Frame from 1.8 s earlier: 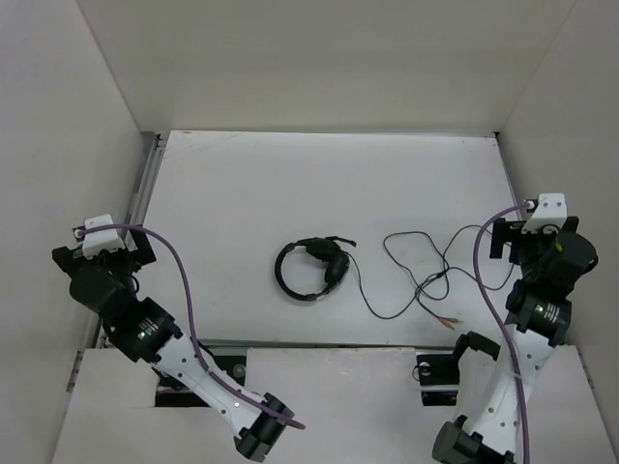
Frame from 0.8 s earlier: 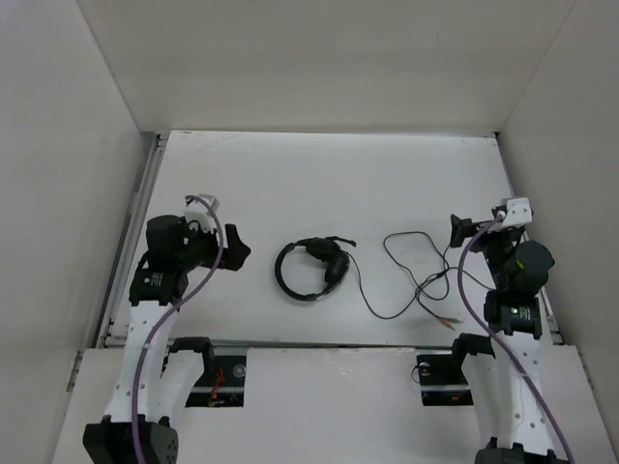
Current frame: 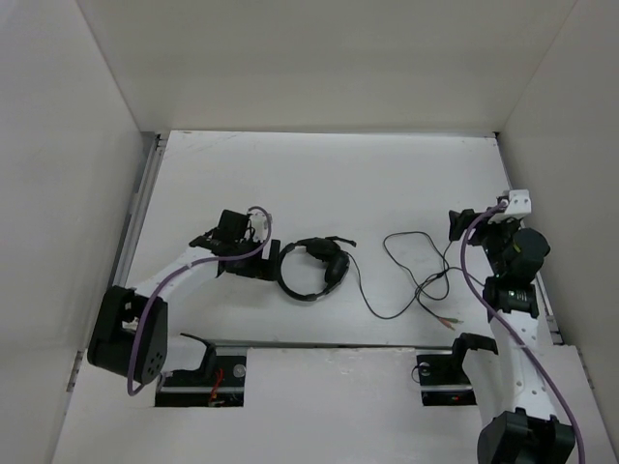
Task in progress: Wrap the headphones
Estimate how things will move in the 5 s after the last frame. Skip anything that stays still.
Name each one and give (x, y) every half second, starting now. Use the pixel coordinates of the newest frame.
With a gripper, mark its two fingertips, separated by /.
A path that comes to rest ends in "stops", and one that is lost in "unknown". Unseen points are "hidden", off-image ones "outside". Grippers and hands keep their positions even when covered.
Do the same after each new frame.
black headphones: (314, 268) (314, 268) (312, 268) (310, 267) (312, 265) (309, 233) (285, 169) (264, 137) (251, 112) (233, 95) (247, 126)
thin black headphone cable: (432, 274) (432, 274) (432, 275) (431, 276) (431, 276) (431, 271) (424, 259) (416, 252) (408, 248) (397, 247) (395, 248)
robot's left gripper: (251, 271)/(278, 277) (268, 271)/(291, 277) (280, 267)/(283, 268) (267, 256)/(279, 260) (274, 257)/(277, 258) (281, 244)/(283, 246) (235, 140)/(239, 140) (219, 138)/(223, 138) (206, 107)/(209, 107) (185, 97)/(189, 97) (203, 132)/(207, 131)
robot's right gripper: (450, 210)/(485, 207) (451, 215)/(484, 214) (456, 214)/(490, 213) (457, 214)/(491, 214) (459, 214)/(494, 213) (438, 185)/(471, 177) (356, 200)/(375, 178) (311, 192)/(324, 166) (304, 214)/(313, 196) (315, 217)/(315, 216) (331, 179)/(331, 178)

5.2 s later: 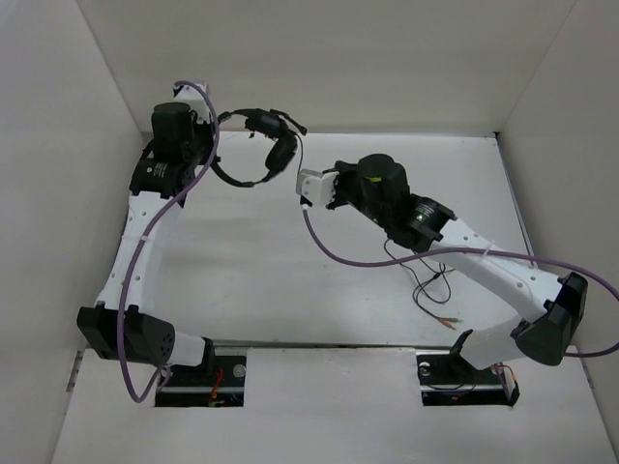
black headphones: (257, 145) (300, 187) (319, 198) (333, 197) (341, 198) (338, 196) (335, 194) (331, 191) (332, 198) (337, 202) (340, 191)
thin black headphone cable: (395, 249) (400, 247) (392, 246) (384, 248) stops
robot's left gripper: (210, 143)/(213, 143) (263, 168)/(266, 170) (283, 170)/(286, 172) (299, 166)/(302, 168) (308, 165)/(311, 168) (302, 162)/(305, 165) (300, 162)/(303, 165) (297, 159)/(299, 162) (299, 167)/(302, 170) (304, 172)/(307, 174) (307, 161)/(310, 164)
robot's right gripper: (337, 162)/(337, 162) (344, 105)/(344, 104) (362, 108)/(362, 108) (346, 117)/(346, 117) (342, 125)/(342, 125) (347, 127)/(347, 127) (348, 124)/(348, 124) (360, 121)/(360, 121) (357, 117)/(357, 117) (349, 122)/(349, 122) (344, 130)/(344, 130)

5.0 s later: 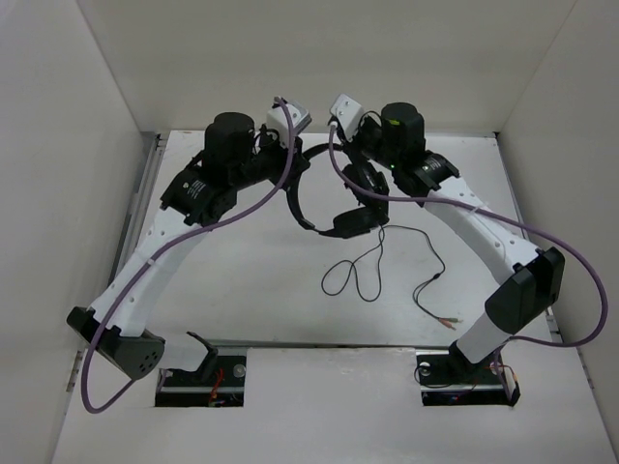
black headphones: (340, 190) (338, 170) (321, 125) (297, 82) (279, 58) (280, 59) (272, 50) (248, 25) (199, 4) (201, 25) (227, 76)
thin black headphone cable: (381, 251) (381, 252) (377, 253) (367, 248) (352, 242) (352, 242) (350, 240) (344, 234) (330, 224) (331, 221) (345, 213)
robot's left gripper: (307, 160)/(310, 163) (302, 144)/(305, 147) (279, 105)/(283, 107) (246, 68)/(249, 68) (234, 58)/(237, 57) (236, 59)/(239, 59) (237, 57)/(240, 57) (209, 32)/(212, 31) (146, 14)/(150, 12) (137, 42)/(141, 40) (159, 74)/(163, 73)
robot's right gripper: (344, 131)/(344, 131) (330, 147)/(334, 142) (324, 163)/(331, 151) (324, 173)/(326, 165) (319, 170)/(322, 160) (300, 158)/(308, 147) (282, 170)/(289, 159) (261, 214)/(265, 206) (266, 236)/(266, 236) (273, 206)/(273, 206) (292, 145)/(292, 145)

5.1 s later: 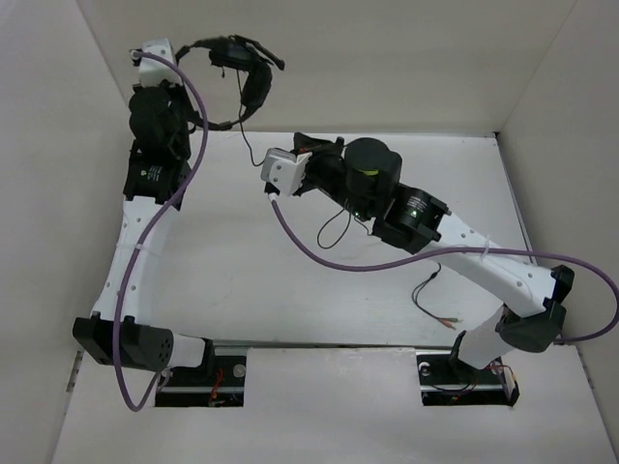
black headphones: (230, 81) (281, 145) (310, 181) (318, 186) (306, 128) (276, 69) (236, 20) (228, 21) (243, 46) (272, 99) (292, 138)
thin black headphone cable: (346, 213) (362, 217) (370, 218) (368, 217) (354, 206) (336, 198) (316, 193) (313, 191) (318, 192) (336, 195) (345, 201)
robot's left gripper: (169, 83)/(174, 83) (234, 140)/(238, 142) (271, 159)/(275, 161) (279, 152)/(283, 155) (265, 108)/(269, 110) (225, 51)/(229, 52) (172, 19)/(176, 19) (159, 15)/(164, 14) (173, 44)/(178, 44) (219, 93)/(223, 93) (251, 121)/(255, 123)
robot's right gripper: (294, 134)/(294, 134) (316, 81)/(316, 81) (348, 68)/(348, 68) (347, 81)/(347, 81) (323, 122)/(323, 122) (297, 166)/(297, 166) (278, 218)/(277, 218) (287, 227)/(287, 227) (278, 215)/(278, 215) (293, 160)/(293, 160) (313, 109)/(313, 109)

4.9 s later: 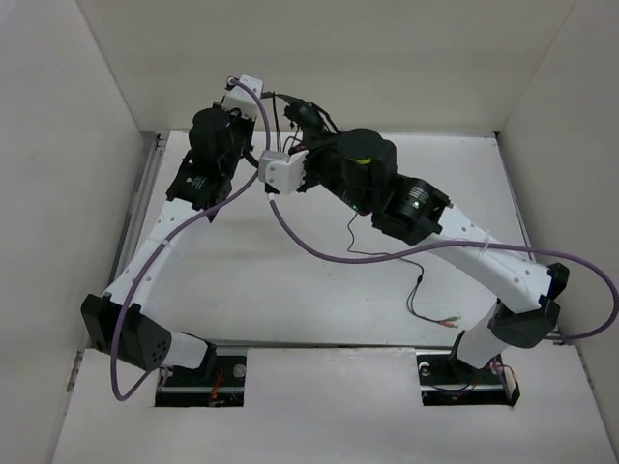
black headphones: (288, 130) (305, 161) (318, 172) (324, 172) (327, 157) (312, 119) (277, 73) (253, 57) (260, 86) (279, 119) (301, 157)
thin black headphone cable: (343, 200) (351, 202) (355, 205) (352, 203) (345, 198) (331, 186) (305, 174) (287, 164) (289, 155) (298, 154) (320, 165)
robot's left gripper: (241, 113)/(245, 115) (263, 135)/(266, 137) (277, 144)/(280, 146) (281, 145)/(284, 148) (285, 128)/(288, 131) (270, 89)/(273, 91) (218, 50)/(222, 51) (180, 43)/(185, 43) (190, 72)/(195, 73) (220, 99)/(224, 101) (253, 129)/(256, 131)
robot's right gripper: (305, 128)/(305, 128) (339, 81)/(339, 81) (333, 86)/(333, 86) (329, 100)/(329, 100) (316, 131)/(316, 130) (286, 187)/(286, 186) (265, 238)/(265, 238) (260, 252)/(260, 252) (270, 195)/(270, 195) (305, 125)/(305, 125) (340, 65)/(340, 65)

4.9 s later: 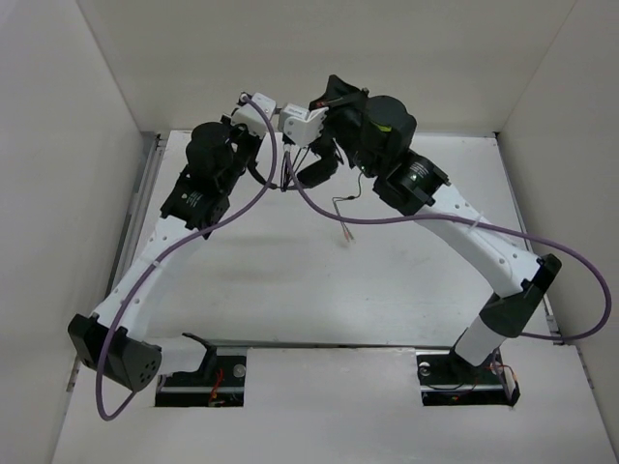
black headphones: (296, 151) (312, 171) (320, 172) (315, 129) (295, 80) (274, 60) (268, 67) (281, 103) (291, 139) (296, 155) (302, 161)
thin black headphone cable: (317, 166) (325, 160) (329, 160) (314, 138) (283, 127) (266, 118) (263, 118) (285, 137) (299, 157) (307, 153) (307, 159)
robot's left gripper: (251, 124)/(254, 126) (271, 140)/(275, 143) (283, 134)/(287, 137) (269, 93)/(273, 96) (240, 54)/(244, 56) (205, 35)/(210, 37) (202, 39)/(207, 40) (228, 84)/(232, 86) (252, 114)/(256, 116) (258, 127)/(261, 129) (266, 139)/(269, 141)
robot's right gripper: (331, 75)/(331, 75) (350, 49)/(350, 49) (358, 71)/(358, 71) (319, 127)/(319, 127) (257, 219)/(257, 218) (254, 236)/(254, 236) (253, 241)/(253, 241) (284, 165)/(284, 165) (310, 164)/(310, 164) (316, 119)/(316, 119) (309, 118)/(309, 118)

